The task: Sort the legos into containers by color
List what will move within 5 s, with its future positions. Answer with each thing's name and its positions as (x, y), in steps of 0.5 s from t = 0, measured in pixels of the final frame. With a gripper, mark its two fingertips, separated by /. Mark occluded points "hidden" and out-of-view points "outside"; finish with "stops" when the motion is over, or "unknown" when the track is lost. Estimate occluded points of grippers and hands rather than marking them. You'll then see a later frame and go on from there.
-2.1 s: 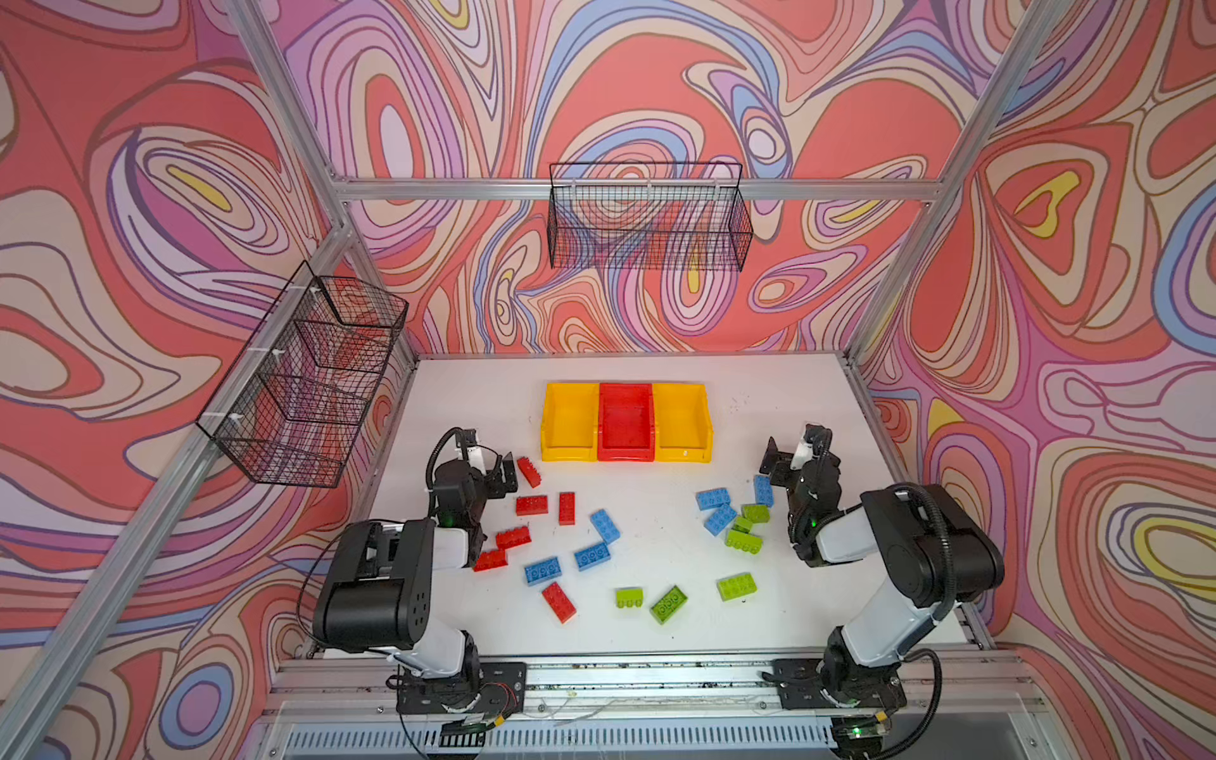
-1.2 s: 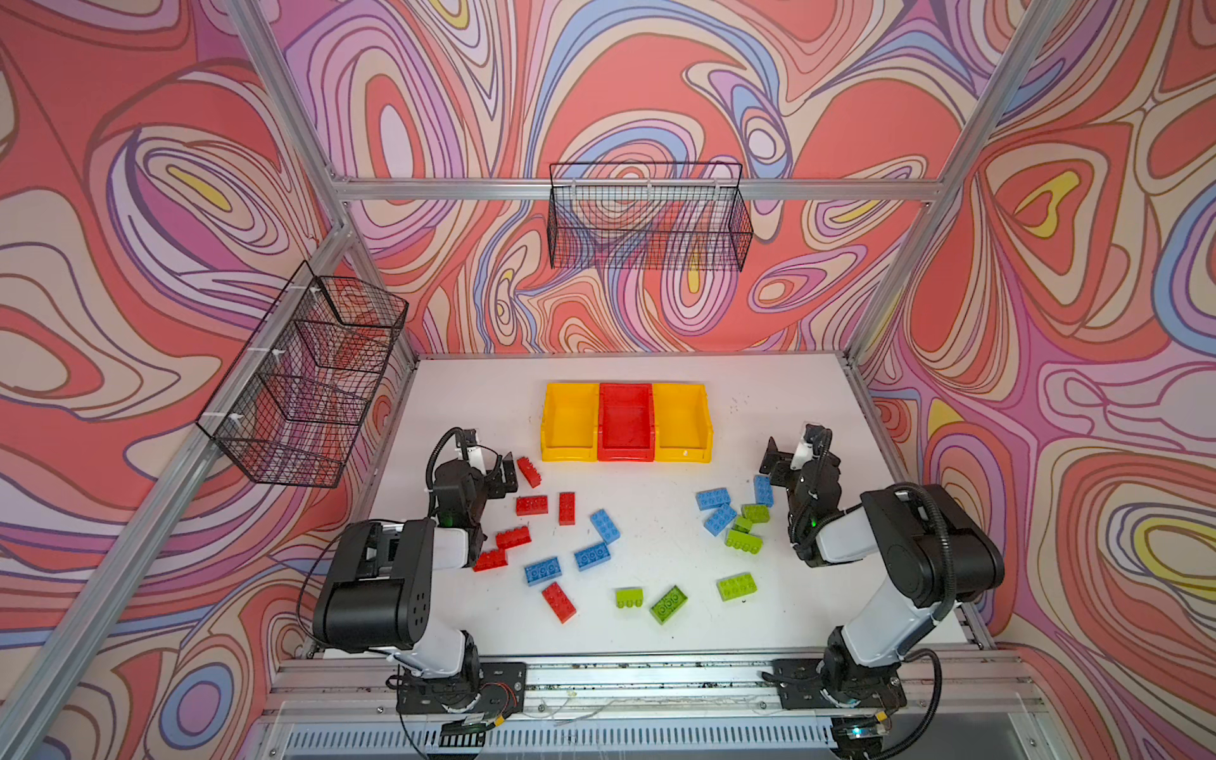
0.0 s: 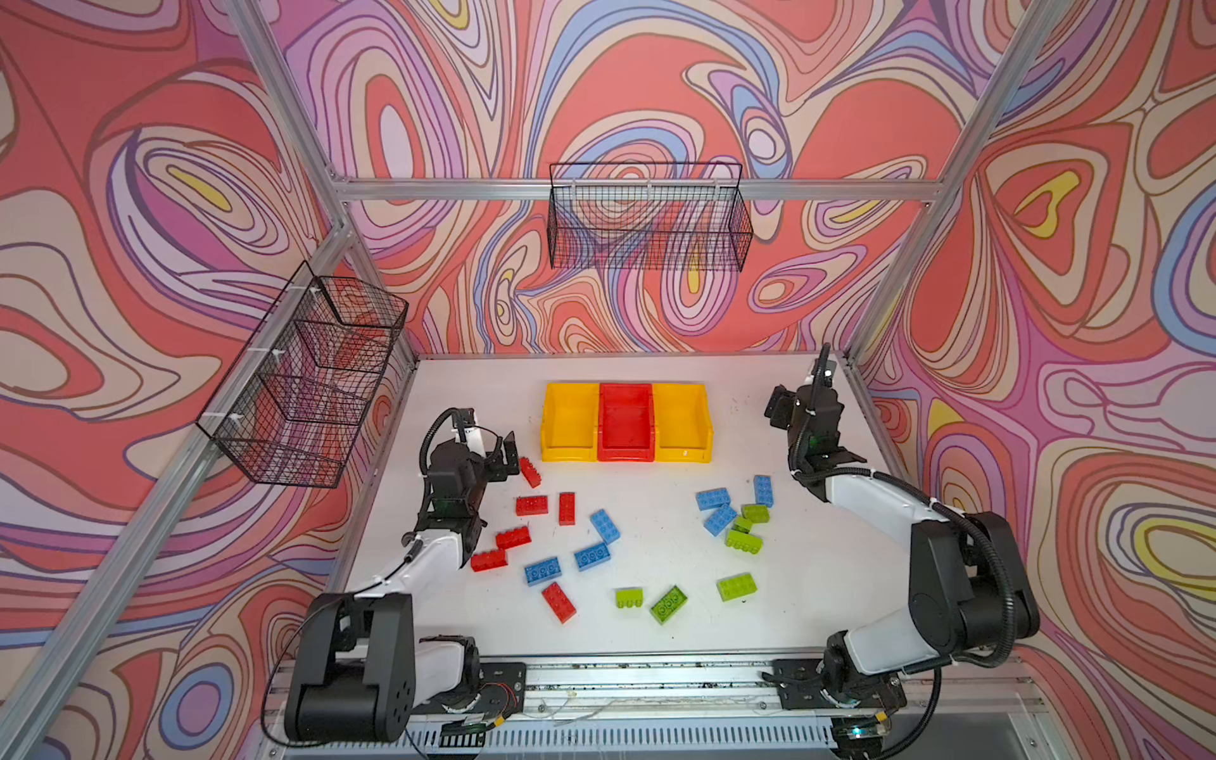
blue lego brick: (762, 488) hidden hidden hidden hidden hidden (671, 426) stops
robot's left gripper: (466, 436)/(514, 434) (551, 453)/(597, 469) (576, 481)/(619, 499) (575, 492)/(619, 509) (560, 500)/(605, 514) (557, 504)/(602, 518) (565, 505)/(609, 521) (596, 523)/(636, 546) (596, 523)/(637, 548) (591, 524)/(632, 549) (585, 525)/(626, 551)
robot's right gripper: (779, 388)/(818, 398) (762, 461)/(793, 468) (751, 487)/(774, 493) (750, 487)/(762, 490) (704, 414)/(716, 416) (668, 412)/(686, 414) (680, 439)/(717, 439) (691, 493)/(732, 490) (696, 497)/(724, 495) (699, 491)/(726, 490) (686, 419)/(713, 419)

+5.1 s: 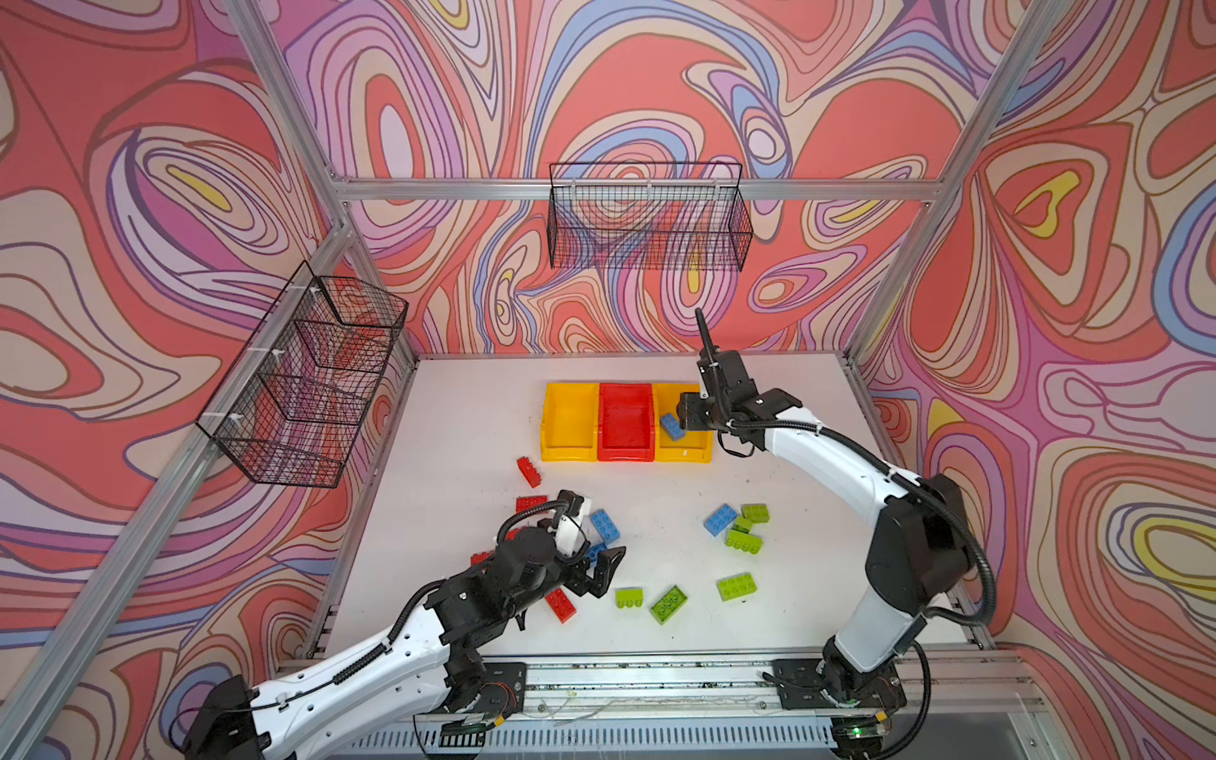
blue lego brick: (720, 519) (720, 519) (720, 519) (720, 519) hidden hidden hidden hidden hidden hidden (680, 410)
robot's left gripper: (583, 525)/(624, 550) (567, 526)/(611, 550) (570, 529)/(613, 552) (589, 531)/(629, 555) (587, 526)/(628, 550) (583, 529)/(624, 552) (569, 532)/(612, 553) (560, 534)/(603, 554) (554, 535)/(598, 554) (551, 535)/(596, 552) (539, 542)/(584, 555)
robot's right gripper: (679, 409)/(706, 409) (662, 408)/(689, 406) (671, 428)/(709, 424) (699, 513)/(737, 507) (693, 522)/(729, 515) (697, 525)/(725, 521) (681, 447)/(709, 444) (669, 412)/(695, 409) (662, 404)/(698, 399) (657, 436)/(694, 429) (626, 500)/(658, 489)

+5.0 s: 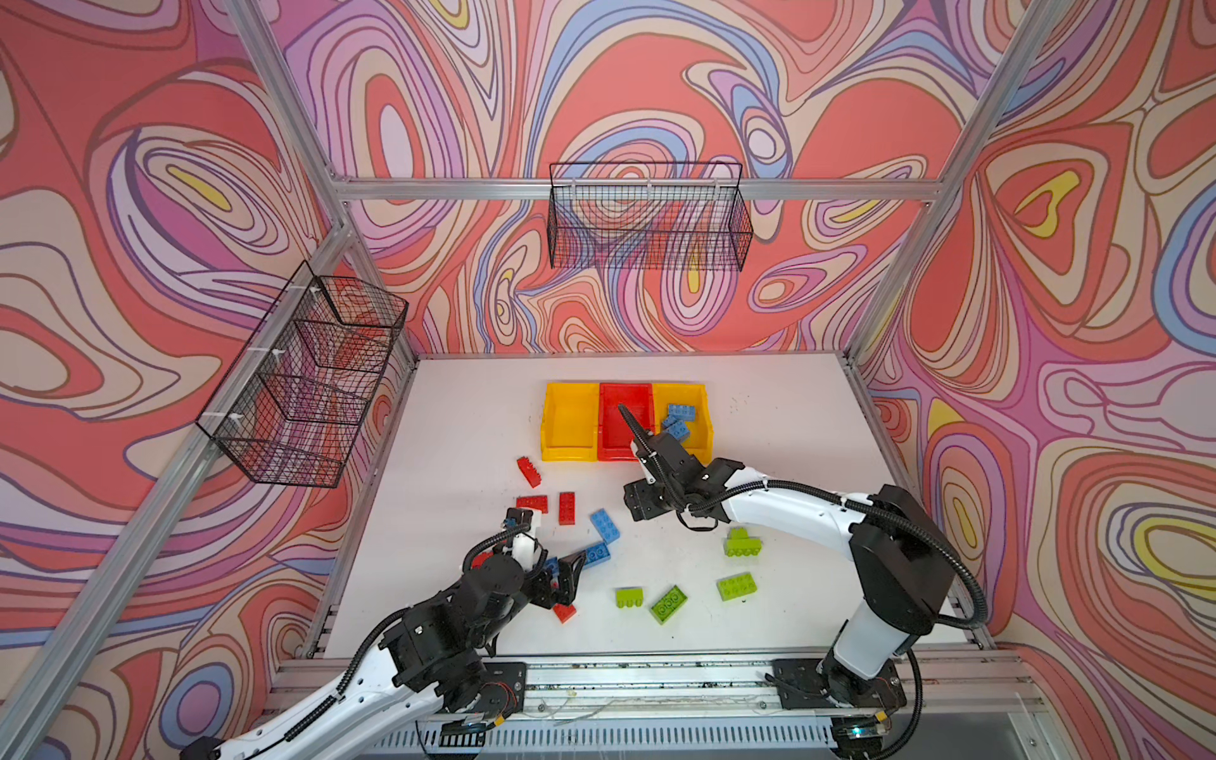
blue lego brick: (604, 524) (604, 524) hidden hidden hidden hidden hidden hidden hidden (684, 422) (684, 422)
robot's left gripper: (539, 542)/(584, 555) (525, 555)/(569, 562) (518, 559)/(562, 564) (517, 559)/(561, 564) (516, 560)/(562, 565) (528, 556)/(575, 564) (537, 552)/(582, 560) (533, 549)/(579, 557) (518, 561)/(563, 563) (500, 572)/(544, 566) (494, 575)/(540, 568)
robot's right gripper: (626, 500)/(658, 489) (607, 528)/(637, 516) (590, 529)/(619, 516) (598, 525)/(611, 519) (607, 520)/(619, 515) (645, 467)/(658, 463) (675, 393)/(687, 392) (658, 408)/(694, 403) (619, 509)/(656, 496) (578, 558)/(616, 540) (576, 564)/(610, 548)

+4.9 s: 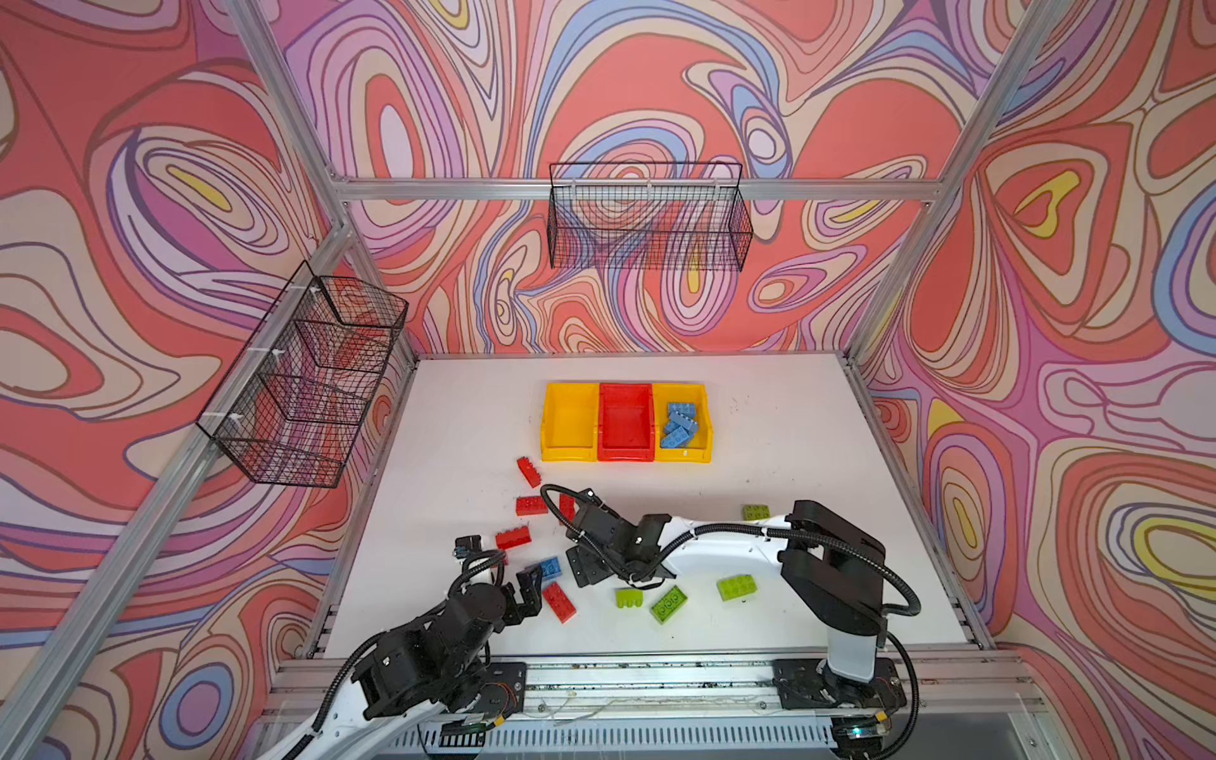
robot's left gripper: (495, 576)/(540, 568) (495, 574)/(541, 568) (518, 561)/(567, 562) (527, 555)/(575, 556) (526, 562)/(576, 562) (517, 566)/(566, 560) (523, 573)/(564, 569) (538, 563)/(570, 559) (570, 515)/(603, 514) (648, 430)/(679, 433) (667, 407)/(708, 414)
robot's right gripper: (573, 564)/(610, 546) (586, 556)/(613, 542) (662, 428)/(691, 425) (670, 408)/(696, 406) (665, 411)/(706, 409) (676, 439)/(719, 435) (673, 454)/(715, 450) (678, 454)/(720, 450) (699, 463)/(742, 460) (729, 476)/(775, 477) (745, 483)/(792, 487)

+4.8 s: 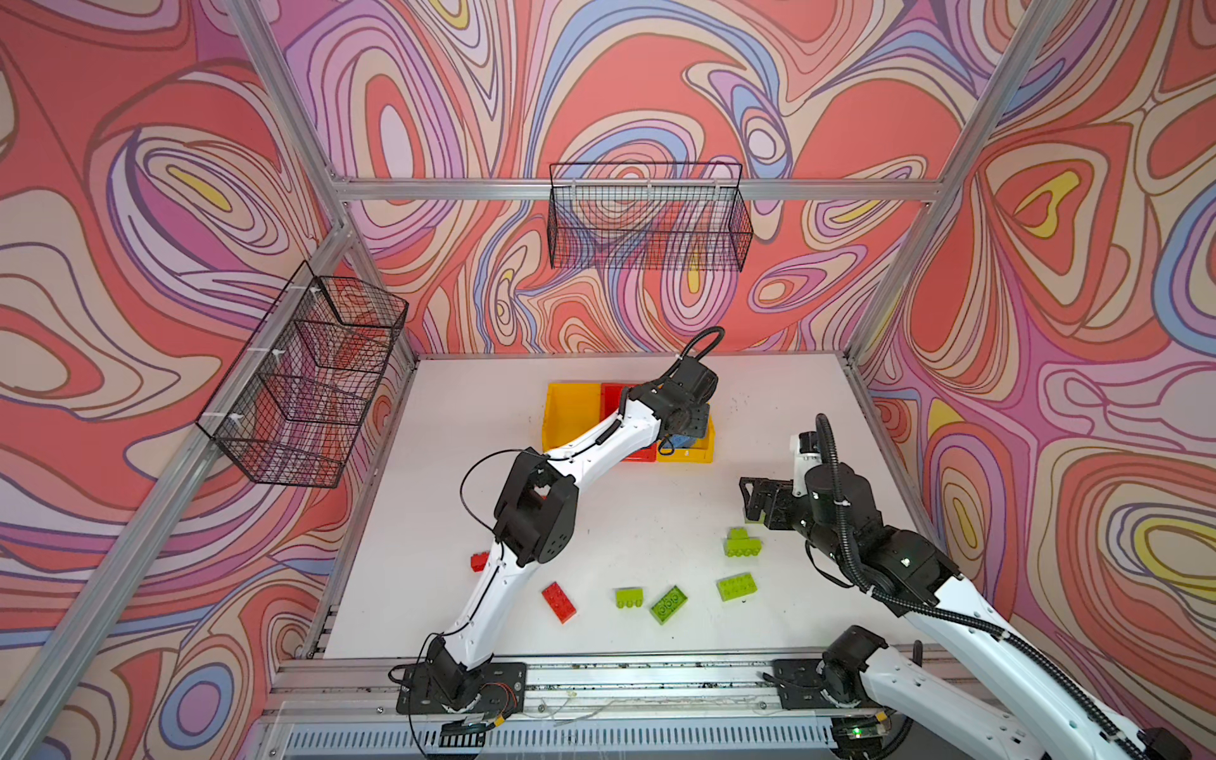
small green lego brick: (756, 513) hidden hidden hidden hidden hidden hidden (619, 429) stops
robot's left gripper: (670, 415)/(700, 419) (666, 406)/(709, 414) (618, 439)/(665, 448) (559, 497)/(607, 503) (545, 509)/(594, 514) (539, 514)/(588, 519) (520, 540)/(568, 540) (510, 544)/(559, 542) (525, 544)/(573, 544) (584, 530)/(629, 537) (586, 525)/(631, 533)
robot's right gripper: (741, 481)/(788, 484) (748, 482)/(796, 487) (729, 500)/(777, 504) (743, 507)/(780, 514) (742, 513)/(764, 516) (714, 472)/(735, 474) (626, 422)/(645, 420) (603, 416)/(635, 411) (656, 454)/(693, 449) (714, 512)/(751, 511) (721, 528)/(745, 528)

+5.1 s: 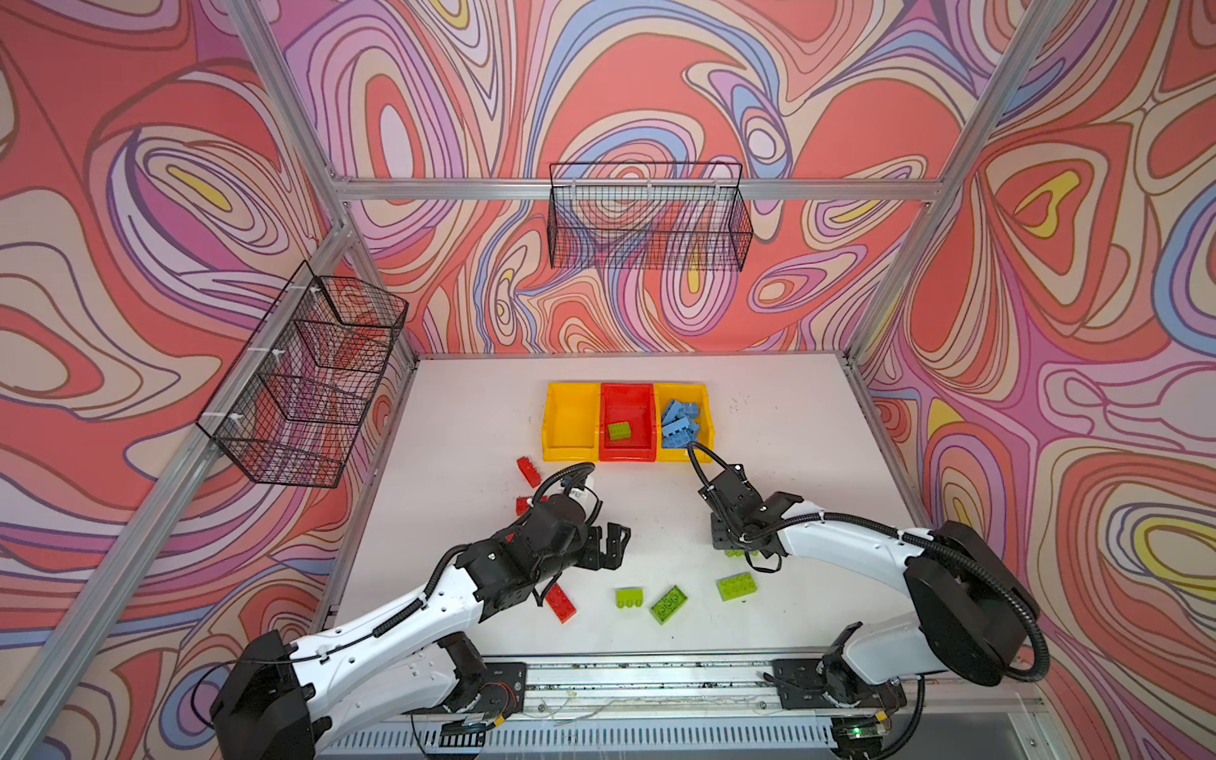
robot's left gripper: (584, 526)/(630, 533) (578, 528)/(624, 535) (566, 531)/(612, 538) (535, 539)/(583, 544) (529, 540)/(578, 545) (565, 526)/(613, 534) (586, 526)/(631, 534) (575, 535)/(619, 542) (569, 535)/(614, 541) (563, 537)/(608, 543) (541, 549)/(587, 552)
robot's right gripper: (721, 530)/(744, 529) (721, 522)/(735, 522) (672, 448)/(685, 448) (622, 412)/(634, 411) (609, 408)/(637, 405) (670, 452)/(711, 450) (725, 524)/(773, 529) (722, 548)/(766, 554) (726, 549)/(756, 553) (680, 478)/(708, 481) (612, 409)/(638, 407)

